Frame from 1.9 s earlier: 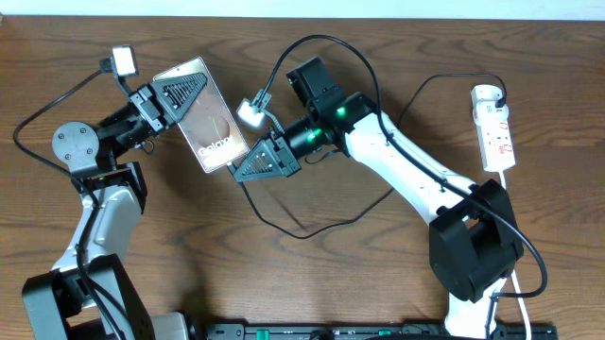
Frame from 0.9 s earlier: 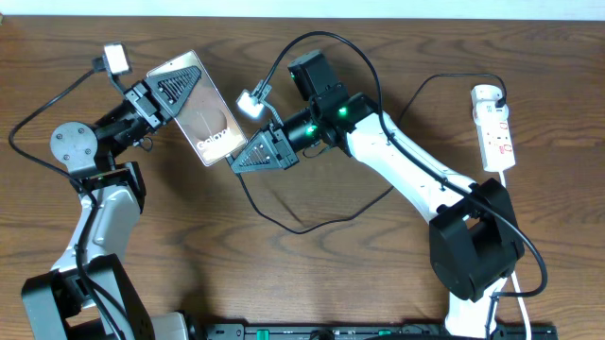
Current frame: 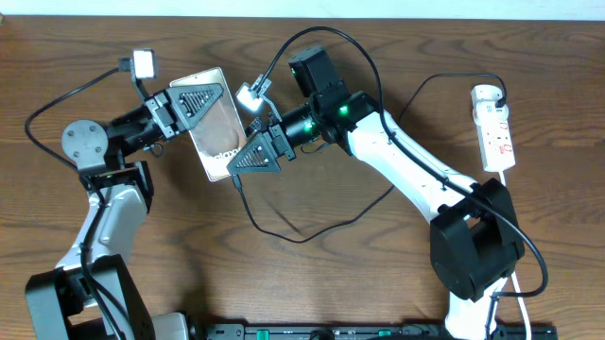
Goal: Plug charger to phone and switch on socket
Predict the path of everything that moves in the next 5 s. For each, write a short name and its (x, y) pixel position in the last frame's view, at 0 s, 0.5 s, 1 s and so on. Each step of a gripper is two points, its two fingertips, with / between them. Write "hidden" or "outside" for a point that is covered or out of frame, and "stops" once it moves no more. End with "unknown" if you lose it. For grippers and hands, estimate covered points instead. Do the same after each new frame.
Galaxy smartphone: (210, 124) (163, 129) (185, 169) (206, 184) (217, 188) (219, 190) (227, 189) (230, 191) stops
black charger cable: (392, 188) (378, 186) (388, 200) (396, 209) (401, 212) (402, 212) (408, 213) stops
robot's left gripper: (220, 87)/(220, 87) (158, 95)/(158, 95) (169, 156)/(170, 155) (207, 153)/(207, 152) (213, 166)/(214, 165) (213, 169)/(214, 168) (213, 176)/(220, 167) (209, 186)/(221, 171) (205, 192)/(219, 175) (198, 193)/(212, 176) (191, 152)/(210, 137)
robot's right gripper: (230, 168)/(233, 152) (242, 157)/(259, 145) (276, 153)/(312, 142) (279, 153)/(316, 142) (279, 154)/(316, 142) (279, 154)/(316, 142) (279, 154)/(316, 142) (279, 154)/(316, 143) (279, 154)/(316, 143) (279, 155)/(316, 143) (297, 150)/(337, 139)

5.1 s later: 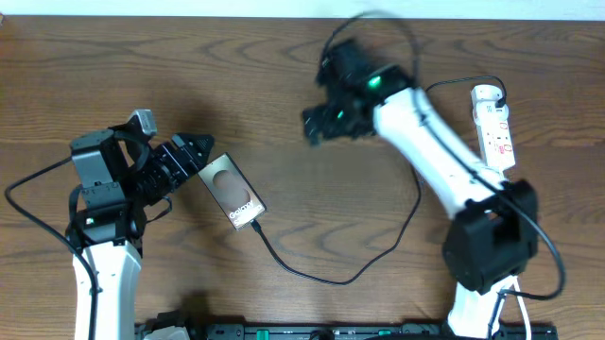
robot's left gripper: (193, 151)/(213, 137) (201, 154)/(222, 142) (201, 157)/(223, 146) (199, 162)/(221, 149) (198, 162)/(221, 149) (198, 162)/(221, 150) (198, 165)/(221, 152) stops
robot's right gripper: (309, 132)/(351, 123) (499, 42)/(556, 60) (501, 95)/(542, 110) (477, 110)/(513, 122) (471, 115)/(507, 126) (468, 114)/(504, 125) (466, 112)/(502, 122) (465, 112)/(501, 124) (451, 116)/(484, 129) (461, 113)/(499, 126) (471, 101)/(509, 114)

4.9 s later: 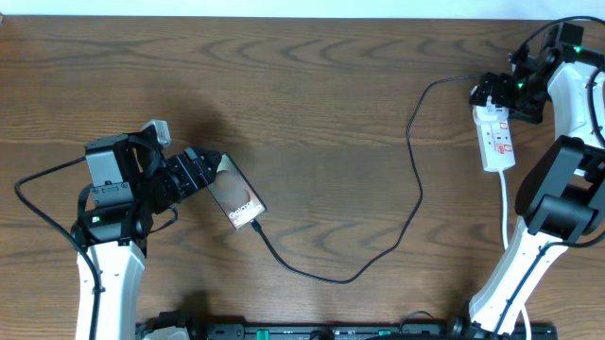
robot's right gripper: (472, 101)/(510, 114) (469, 101)/(508, 113) (469, 104)/(507, 116) (465, 110)/(502, 122) (464, 110)/(502, 123) (464, 109)/(501, 122) (463, 109)/(501, 122) (462, 114)/(499, 127) (459, 116)/(496, 132) (503, 75)/(548, 104) (502, 76)/(547, 105)

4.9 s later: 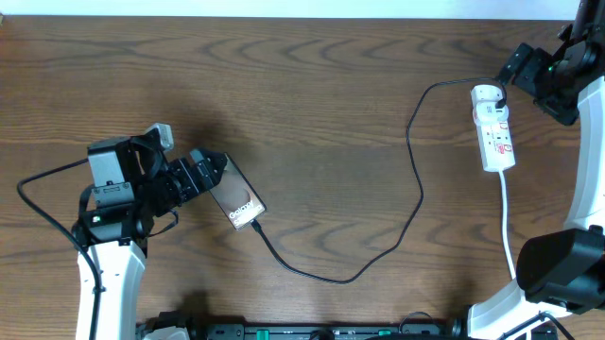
robot's left gripper: (194, 173)/(226, 158) (193, 176)/(237, 169) (161, 183)/(210, 182) (154, 197)/(201, 191) stops
robot's right gripper: (502, 76)/(547, 105) (502, 76)/(546, 105) (502, 76)/(546, 105) (502, 76)/(546, 105) (502, 76)/(546, 105) (502, 76)/(546, 105) (490, 37)/(537, 65) (450, 93)/(493, 109) (451, 169)/(498, 179) (450, 188)/(500, 196) (450, 188)/(501, 196)

